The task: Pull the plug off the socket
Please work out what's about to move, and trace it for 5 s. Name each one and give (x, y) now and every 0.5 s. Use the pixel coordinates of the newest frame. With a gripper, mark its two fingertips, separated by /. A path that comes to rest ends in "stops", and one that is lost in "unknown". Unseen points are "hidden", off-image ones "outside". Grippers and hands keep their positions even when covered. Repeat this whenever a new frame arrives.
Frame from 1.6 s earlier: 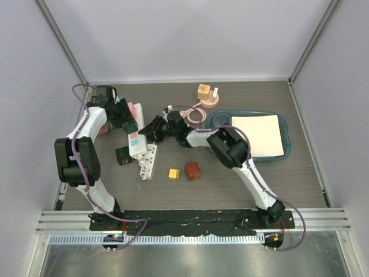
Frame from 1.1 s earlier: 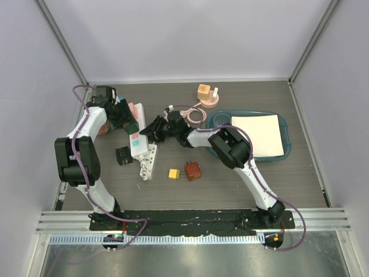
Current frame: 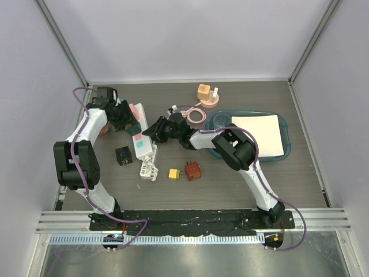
white power strip with coloured sockets: (141, 131) (142, 128) (146, 124) (149, 123) (149, 124) (148, 126) (148, 130) (149, 131) (150, 130) stops
dark green cube adapter: (133, 128) (131, 123) (130, 128) (132, 139) (132, 140) (130, 134) stops
small blue plug: (124, 104) (125, 102) (130, 98) (133, 98) (132, 100) (130, 103) (127, 108) (127, 110) (128, 109) (128, 109) (130, 105)
pink cube adapter: (132, 113) (133, 110) (137, 106) (141, 105) (140, 106) (138, 109) (136, 113) (137, 114) (137, 114) (137, 114) (138, 110)
robot's left gripper: (127, 128)/(137, 122) (126, 124)/(136, 118) (123, 127)/(133, 120) (127, 142)/(135, 134) (122, 145)/(136, 132) (116, 121)/(129, 110) (120, 116)/(131, 108) (129, 112)/(130, 111) (128, 112)/(131, 110) (128, 114)/(130, 112) (131, 109)/(134, 107)
robot's right gripper: (145, 133)/(148, 136) (146, 132)/(149, 135) (150, 126)/(153, 129) (152, 125)/(156, 128) (152, 127)/(155, 130) (151, 128)/(155, 131) (152, 132)/(155, 134) (152, 133)/(156, 135) (154, 132)/(157, 134) (154, 132)/(158, 134) (152, 130)/(157, 132)

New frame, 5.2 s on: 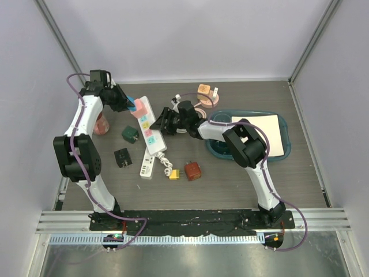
small blue plug: (131, 103) (133, 102) (132, 102) (132, 102) (134, 102) (136, 103) (137, 102) (138, 100) (139, 101) stops
robot's left gripper: (132, 107)/(134, 106) (134, 106)/(136, 105) (132, 105)/(135, 103) (134, 106)/(136, 105) (135, 105)/(137, 104) (137, 104)/(139, 103) (138, 104)/(140, 103) (139, 102)/(142, 101) (140, 104)/(143, 103) (141, 102)/(143, 101) (139, 106)/(142, 105)

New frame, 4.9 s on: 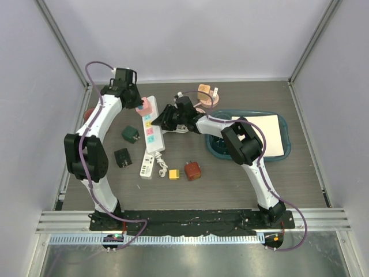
white power strip with coloured sockets: (152, 125) (153, 123) (152, 124) (155, 124) (156, 124) (161, 120) (168, 115) (174, 120) (173, 134) (169, 137) (168, 137)
small blue plug: (139, 103) (141, 100) (140, 103) (144, 96) (141, 105) (137, 110) (139, 115) (140, 119) (140, 120) (140, 120) hidden
pink cube adapter: (144, 106) (146, 105) (145, 106) (147, 107) (148, 106) (151, 102) (157, 96) (161, 102) (159, 117) (154, 120) (153, 120)
robot's left gripper: (139, 106)/(142, 105) (142, 102)/(145, 101) (141, 106)/(144, 105) (144, 98)/(146, 97) (144, 109)/(147, 108) (128, 112)/(131, 110) (139, 114)/(141, 112) (133, 120)/(147, 111) (134, 107)/(149, 97) (144, 124)/(160, 117) (145, 124)/(157, 119)
robot's right gripper: (154, 124)/(158, 127) (155, 123)/(159, 126) (155, 124)/(159, 127) (157, 123)/(161, 126) (158, 122)/(162, 125) (160, 120)/(163, 123) (170, 112)/(174, 115) (173, 116)/(177, 118) (173, 133)/(178, 135) (168, 134)/(172, 136) (167, 135)/(171, 136)

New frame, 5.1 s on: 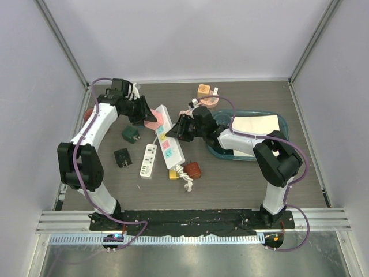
white power strip with coloured sockets: (168, 137) (167, 139) (167, 140) (166, 141) (165, 140) (162, 139) (161, 134) (164, 128) (162, 110) (162, 90) (170, 83)
pink cube adapter: (153, 119) (153, 122) (152, 123) (151, 124) (150, 123) (147, 121) (145, 122) (144, 126) (139, 129) (132, 134) (131, 135)
robot's left gripper: (149, 123)/(155, 121) (145, 126)/(157, 120) (144, 126)/(157, 119) (142, 127)/(156, 119) (146, 124)/(153, 120) (141, 124)/(150, 118) (134, 120)/(145, 114) (136, 122)/(146, 116) (132, 122)/(143, 117) (121, 136)/(133, 131) (122, 136)/(134, 131)
robot's right gripper: (167, 135)/(171, 137) (167, 137)/(172, 138) (166, 139)/(171, 140) (165, 140)/(170, 141) (164, 139)/(169, 141) (163, 138)/(167, 139) (157, 132)/(162, 134) (166, 129)/(170, 131) (159, 111)/(163, 114) (160, 90)/(163, 93) (169, 83)/(172, 86)

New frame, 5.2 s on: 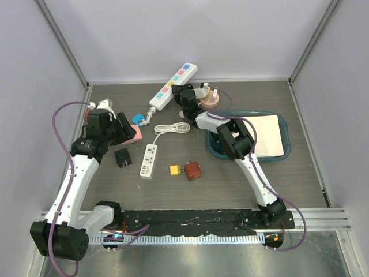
white power strip with coloured sockets: (174, 87) (175, 93) (174, 95) stops
pink cube adapter: (132, 134) (132, 134) (132, 134) (154, 142) (166, 149) (169, 152) (163, 151) stops
robot's left gripper: (122, 136)/(134, 131) (123, 136)/(134, 131) (122, 136)/(134, 131) (143, 141)/(154, 138) (162, 151)/(173, 148) (164, 149)/(180, 145) (150, 129)/(170, 127) (142, 135)/(162, 136) (144, 134)/(165, 134) stops
robot's right gripper: (173, 87)/(175, 91) (174, 93)/(177, 97) (170, 89)/(177, 98) (178, 81)/(189, 90) (198, 102)/(210, 108) (207, 97)/(223, 102) (211, 96)/(227, 101) (213, 92)/(225, 96) (212, 91)/(223, 94) (213, 95)/(222, 98) (215, 96)/(217, 97)

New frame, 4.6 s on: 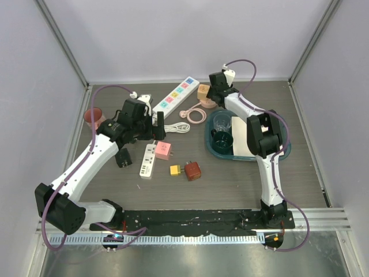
round pink socket: (209, 100) (209, 99) (205, 97) (203, 94) (206, 97) (203, 102) (200, 104) (195, 108) stops
orange cube adapter: (204, 92) (203, 91) (197, 90) (194, 89) (197, 92) (193, 97) (192, 99) (188, 103) stops
small white plug: hidden hidden hidden (206, 85) (210, 88) (207, 93) (204, 96) (199, 100) stops
robot's left gripper: (145, 134)/(165, 134) (144, 134)/(164, 134) (149, 122)/(169, 121) (151, 118)/(169, 112) (151, 110)/(166, 103) (166, 95)/(182, 89) (179, 103)/(195, 98) (179, 102)/(194, 98) (183, 102)/(192, 100) stops
robot's right gripper: (212, 95)/(221, 98) (215, 95)/(217, 96) (209, 91)/(212, 92) (207, 87)/(209, 89) (209, 91)/(212, 92) (206, 96)/(209, 97) (205, 100)/(207, 101) (200, 104)/(202, 105) stops

